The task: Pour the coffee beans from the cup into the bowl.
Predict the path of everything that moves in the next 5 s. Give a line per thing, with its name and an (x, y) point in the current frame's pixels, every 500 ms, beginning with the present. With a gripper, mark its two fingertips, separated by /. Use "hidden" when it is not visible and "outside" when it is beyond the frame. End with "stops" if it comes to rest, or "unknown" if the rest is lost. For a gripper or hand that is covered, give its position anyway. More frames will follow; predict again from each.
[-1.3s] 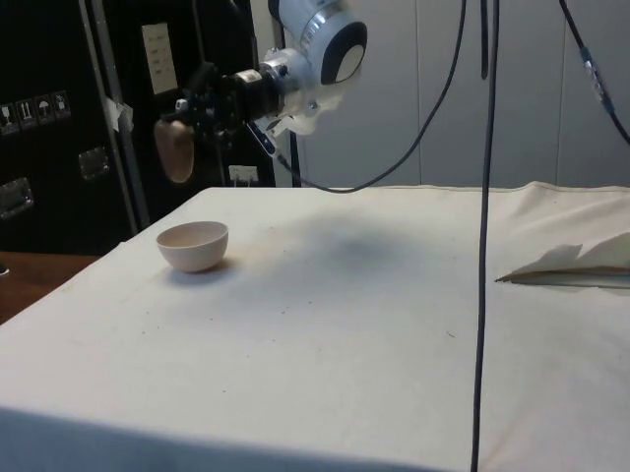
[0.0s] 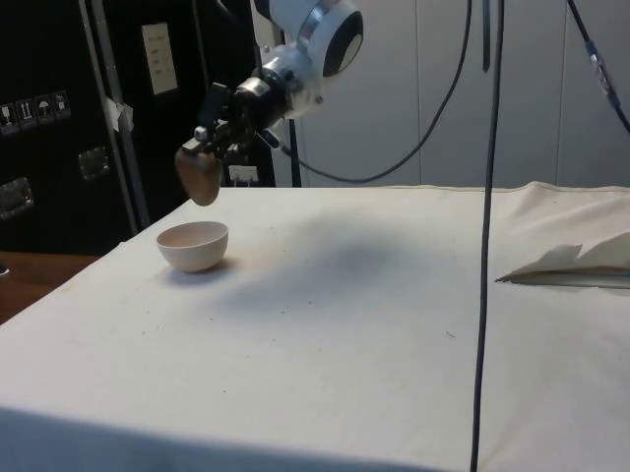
small brown wooden cup: (198, 176) (209, 185) (220, 194) (231, 201) (242, 207) (249, 212) (254, 217) (261, 220) (272, 221) (282, 223) (288, 224)
black robot gripper: (194, 154)/(186, 150) (205, 166)/(197, 162) (218, 177)/(211, 175) (228, 187)/(222, 186) (240, 196)/(235, 196) (249, 203)/(244, 204) (254, 209)/(250, 210) (262, 213)/(259, 216) (273, 215)/(271, 218) (283, 217)/(283, 221) (290, 219)/(290, 224)

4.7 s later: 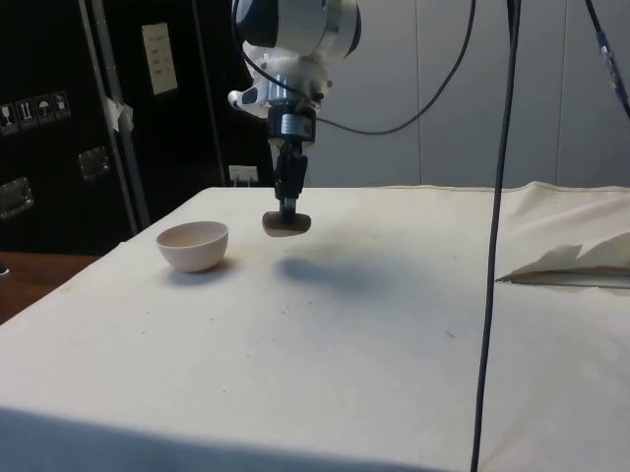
small brown wooden cup: (286, 223) (289, 225) (292, 226) (295, 227) (306, 228) (316, 229) (325, 231) (327, 233) (328, 236) (328, 239) (329, 242)
black robot gripper: (287, 217)/(287, 222) (291, 220)/(292, 225) (295, 223)/(297, 227) (298, 225)/(302, 229) (310, 227)/(315, 231) (321, 229)/(327, 233) (331, 231)/(338, 235) (334, 234)/(342, 238) (336, 238)/(344, 242) (337, 243)/(345, 247) (339, 247)/(346, 251)

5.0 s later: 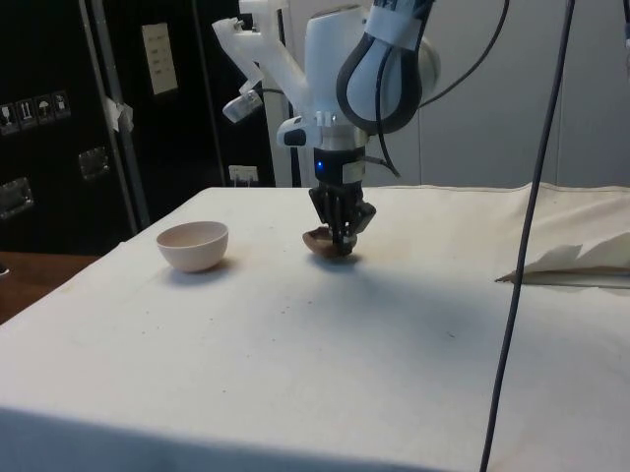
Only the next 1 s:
black robot gripper: (339, 247)/(346, 251) (328, 244)/(358, 255) (320, 227)/(359, 246)

